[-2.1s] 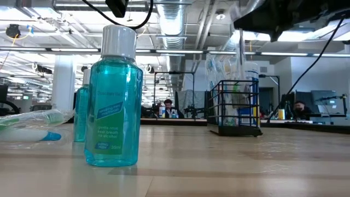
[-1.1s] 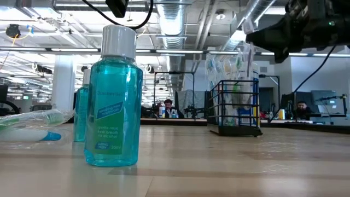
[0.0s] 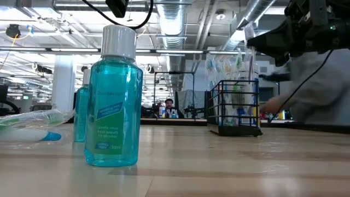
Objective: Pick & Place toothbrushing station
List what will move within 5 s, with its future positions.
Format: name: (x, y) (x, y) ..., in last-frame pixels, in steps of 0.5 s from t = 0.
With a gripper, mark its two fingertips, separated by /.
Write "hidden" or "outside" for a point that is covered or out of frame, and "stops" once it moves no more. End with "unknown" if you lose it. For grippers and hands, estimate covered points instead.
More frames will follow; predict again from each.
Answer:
wrapped purple toothbrush: (250, 71) (251, 78) stops
wrapped orange toothbrush: (26, 126) (26, 126) (26, 126) (26, 126) (26, 126) (26, 126) (26, 126) (26, 126) (25, 126) (22, 123) (19, 121)
wrapped green toothbrush: (23, 119) (23, 119) (23, 119) (23, 119) (23, 119) (23, 119) (23, 119) (23, 119) (21, 119) (17, 118) (12, 117)
wrapped white and blue toothbrush: (23, 135) (23, 135) (23, 135) (23, 135) (23, 135) (23, 135) (23, 135) (23, 135) (20, 135) (14, 135) (8, 135)
robot's left gripper: outside outside outside outside (17, 15)/(14, 7) (2, 75)/outside (18, 104)/(20, 98) (16, 123)/(20, 120) (17, 123)/(21, 119) (14, 135)/(17, 134) (29, 126)/(29, 125)
robot's right gripper: (245, 44)/(245, 46) (246, 41)/(244, 47) (246, 24)/(243, 32) outside/(246, 4) outside outside outside stops

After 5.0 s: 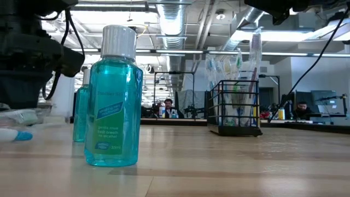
wrapped orange toothbrush: (19, 121) hidden hidden hidden (164, 37) (187, 27) (210, 17) (221, 32) (225, 41) (226, 48) (227, 61)
robot's left gripper: (29, 126)/(29, 125) (65, 96)/(65, 96) (98, 70)/(98, 70) (131, 37)/(131, 37) (171, 22)/(171, 22) (193, 6)/(193, 6) outside (214, 3)/(214, 3) (223, 15)/(223, 15) (226, 23)/(226, 23) (227, 30)/(227, 30)
robot's right gripper: outside/(244, 1) outside/(243, 3) outside/(242, 4) outside/(242, 4) outside/(241, 6) (242, 0)/(240, 6) outside/(240, 4) outside stops

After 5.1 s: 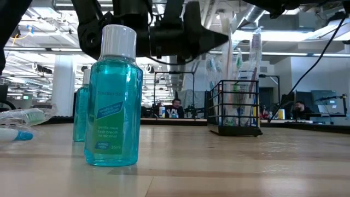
wrapped orange toothbrush: (227, 63) (228, 74) (228, 82) (228, 82) (230, 84) stops
robot's left gripper: (228, 38)/(228, 38) (229, 46)/(229, 46) (229, 63)/(229, 63) (229, 61)/(230, 60) (224, 52)/(227, 48) (187, 45)/(188, 40) (137, 31)/(135, 20) (97, 34)/(93, 19) (51, 17)/outside outside (10, 34)/(10, 34)

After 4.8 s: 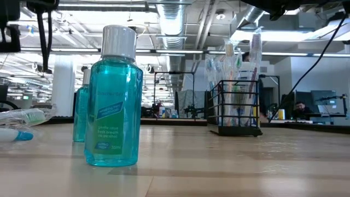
wrapped green toothbrush: (15, 116) (15, 116) (15, 116) (15, 116) (15, 116) (16, 117) (18, 117) (22, 117) (25, 112) (27, 92) (38, 49)
wrapped white and blue toothbrush: (8, 135) (8, 135) (8, 135) (8, 135) (8, 135) (8, 135) (10, 135) (14, 134) (17, 133) stops
robot's left gripper: (3, 23)/(3, 23) (0, 62)/(0, 62) outside (9, 110)/(11, 96) (9, 117)/(11, 101) (10, 117)/(12, 102) (4, 131)/(6, 118) (13, 126)/(14, 121) (21, 122)/(21, 121) (41, 101)/(41, 100) (71, 43)/(71, 42)

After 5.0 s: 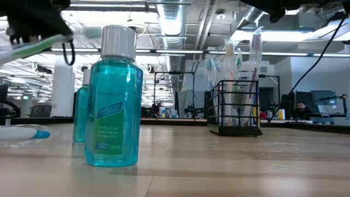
wrapped green toothbrush: (39, 46) (82, 12) (139, 11) (192, 6) (227, 8) (236, 11) (239, 13) (239, 13) (238, 14) (242, 17) (253, 23)
robot's left gripper: (72, 40)/(72, 39) outside outside outside outside outside outside outside outside outside outside
robot's right gripper: outside outside outside outside outside outside outside (230, 1)/(229, 7) (230, 0)/(230, 1) outside (246, 1)/(246, 2)

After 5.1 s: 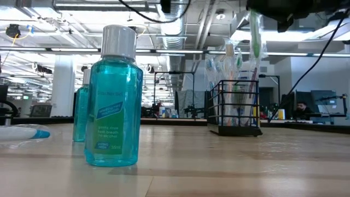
wrapped green toothbrush: (254, 24) (251, 36) (245, 45) (244, 49) (244, 55) (245, 60) (244, 62) (243, 70) (241, 77) (238, 80) (241, 76)
robot's right gripper: (246, 6)/(246, 6) (244, 21)/(244, 21) (237, 32)/(237, 32) (234, 38)/(234, 38) (234, 40)/(234, 41) (236, 45)/(236, 46) (235, 44)/(236, 47) (236, 46)/(236, 46) (231, 60)/(231, 61) (229, 67)/(229, 67) (231, 58)/(231, 59)

